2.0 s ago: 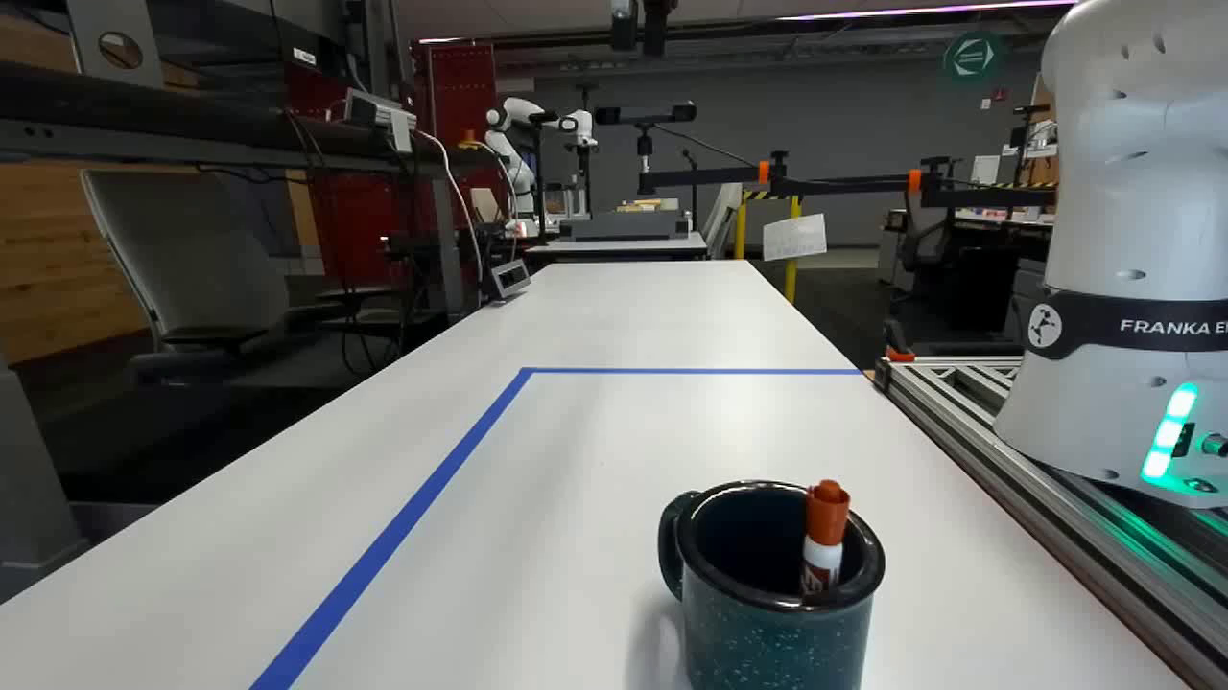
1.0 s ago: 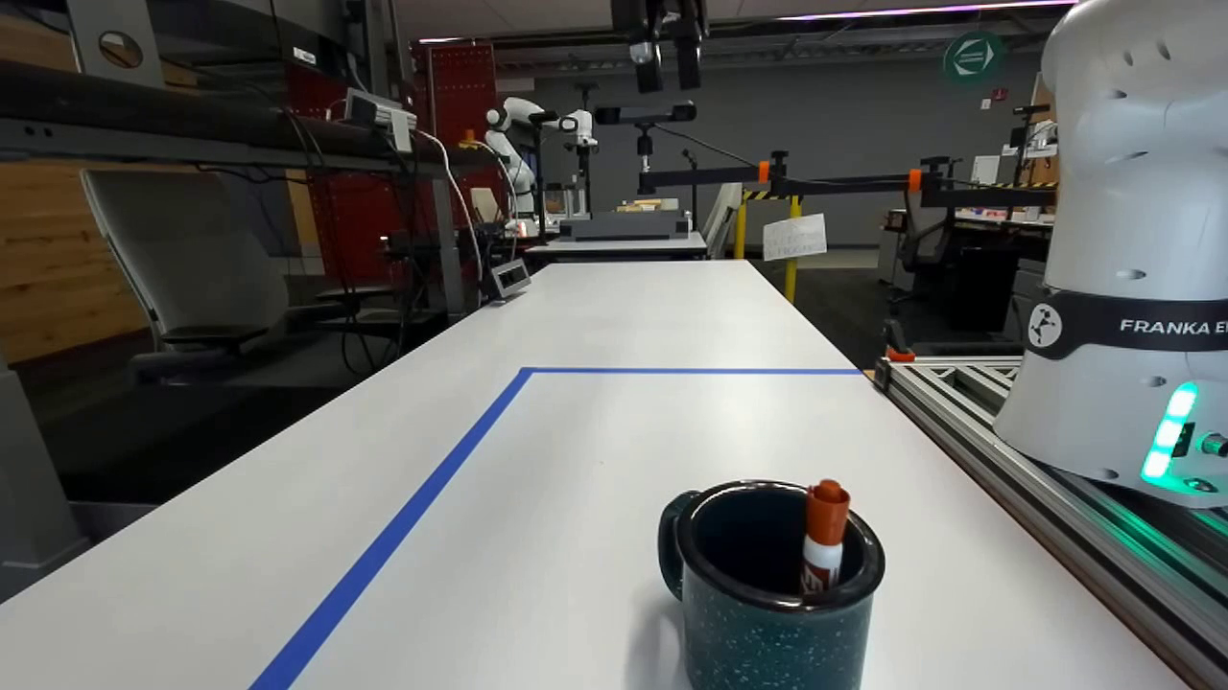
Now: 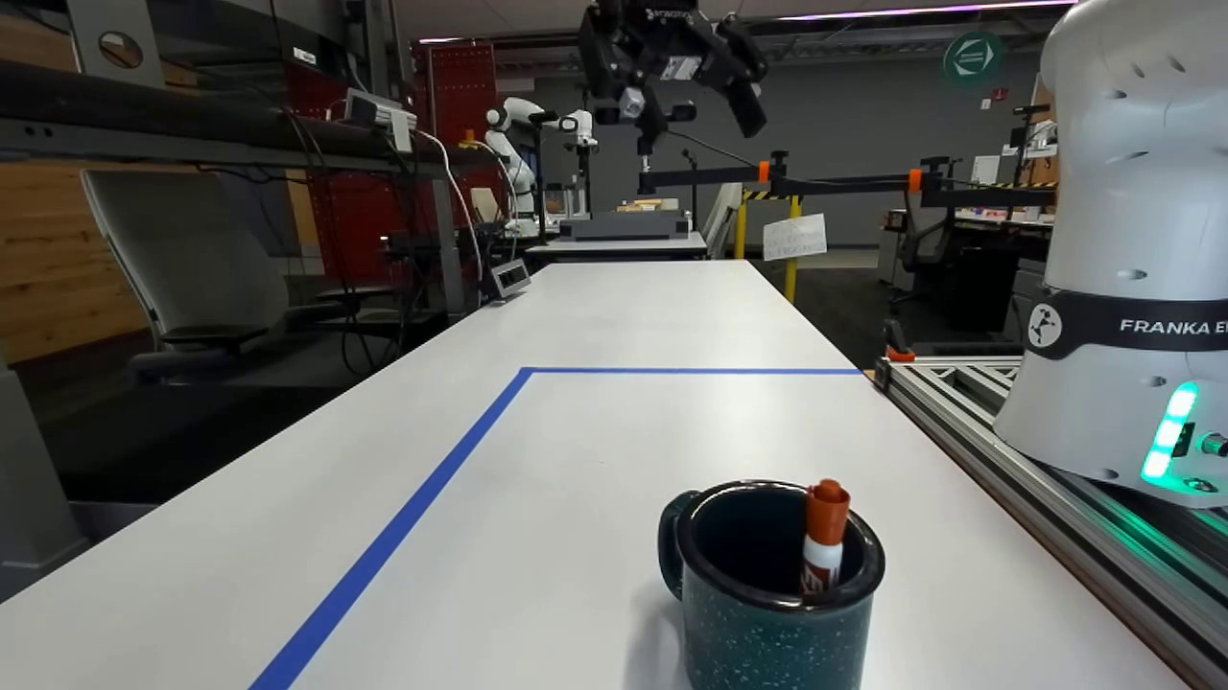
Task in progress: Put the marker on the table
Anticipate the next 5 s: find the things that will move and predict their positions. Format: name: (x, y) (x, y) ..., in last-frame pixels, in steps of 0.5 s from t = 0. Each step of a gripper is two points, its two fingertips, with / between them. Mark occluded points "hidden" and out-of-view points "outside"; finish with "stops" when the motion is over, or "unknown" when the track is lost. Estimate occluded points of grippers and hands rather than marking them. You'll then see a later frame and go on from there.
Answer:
gripper: (753, 135)/(666, 144) (804, 162)/(687, 188) (835, 254)/(706, 281) (762, 282)/(630, 291) (760, 322)/(629, 334) (771, 373)/(641, 390) (804, 417)/(671, 443) (842, 424)/(706, 462) (864, 433)/(720, 474) (888, 450)/(731, 492) (917, 475)/(757, 524)

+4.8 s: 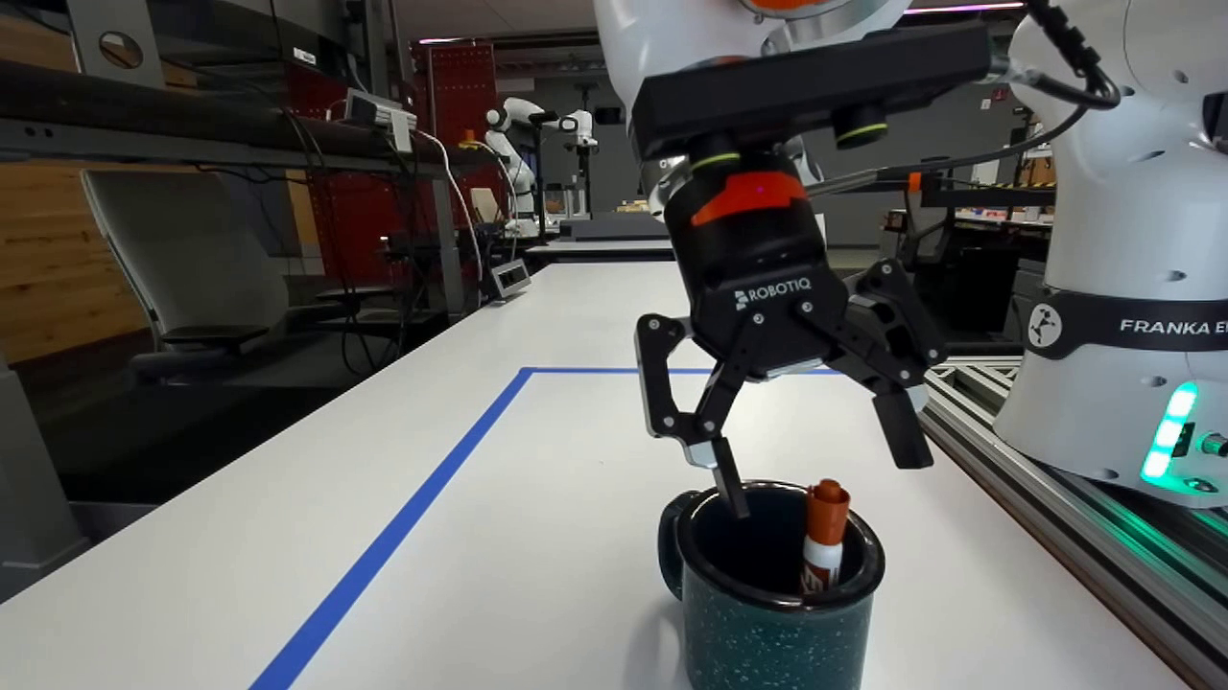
orange-capped Expo marker: (819, 569) (822, 568) (825, 567) (822, 561) (783, 515) (738, 424) (704, 368) (672, 322) (673, 338) (657, 360) (642, 385)
gripper: (908, 466)/(748, 513) (919, 484)/(767, 533) (887, 524)/(823, 546) (862, 527)/(828, 538) (825, 484)/(789, 493) (780, 390)/(740, 395) (708, 290)/(673, 291) (683, 287)/(654, 288) (688, 322)/(662, 324) (674, 340)/(650, 341) (658, 375)/(635, 376)

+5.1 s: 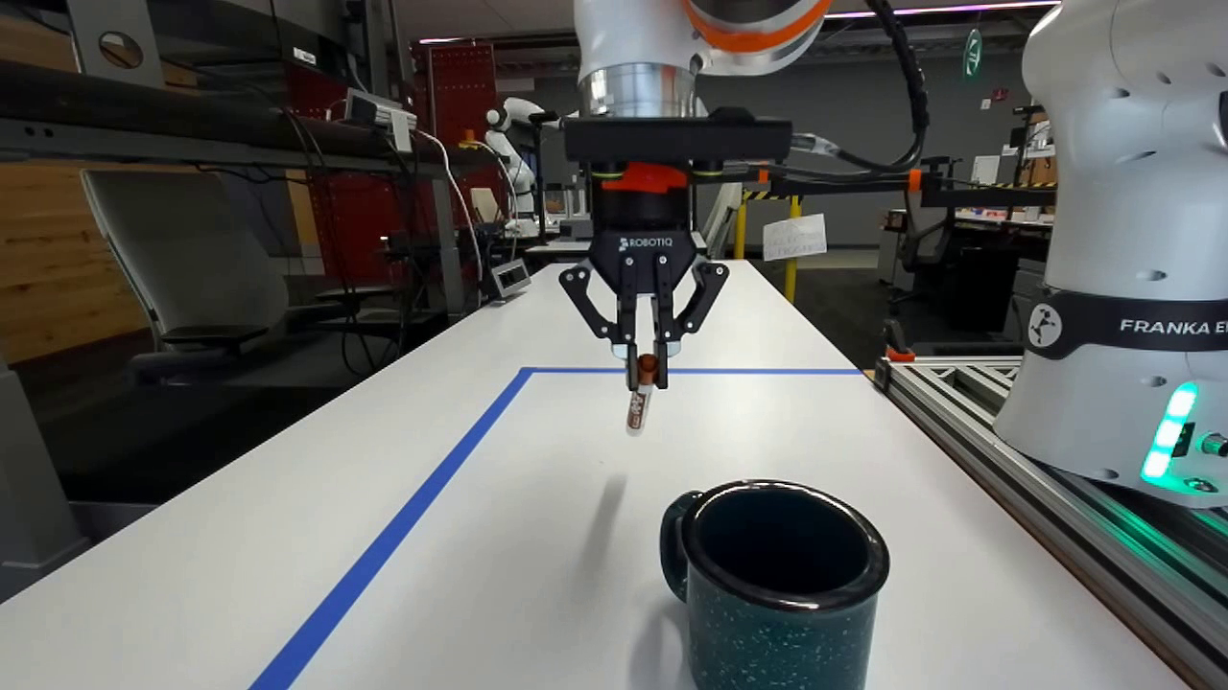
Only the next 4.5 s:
orange-capped Expo marker: (641, 395) (642, 423) (652, 443) (664, 462) (676, 481) (687, 498) (681, 500) stops
gripper: (658, 386)/(636, 387) (662, 418)/(641, 422) (675, 446)/(657, 452) (710, 464)/(692, 471) (750, 453)/(706, 475) (761, 415)/(675, 456) (759, 369)/(682, 412) (721, 309)/(663, 339) (715, 281)/(666, 301) (717, 282)/(669, 303)

